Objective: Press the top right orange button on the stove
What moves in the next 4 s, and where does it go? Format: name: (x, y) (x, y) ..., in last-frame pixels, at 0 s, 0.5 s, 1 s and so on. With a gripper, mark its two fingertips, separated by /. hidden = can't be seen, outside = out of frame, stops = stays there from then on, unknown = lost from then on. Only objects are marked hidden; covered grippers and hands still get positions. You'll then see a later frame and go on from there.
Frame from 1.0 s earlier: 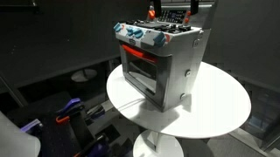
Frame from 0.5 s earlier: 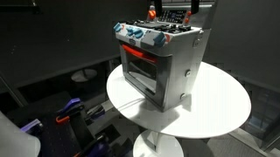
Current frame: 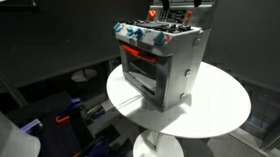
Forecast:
black robot gripper: (166, 10)/(197, 7) (172, 12)/(199, 10) (180, 13)/(205, 11) (185, 14)/(208, 13) (187, 15)/(209, 13) (188, 15)/(210, 14) (186, 10)/(209, 8) outside outside

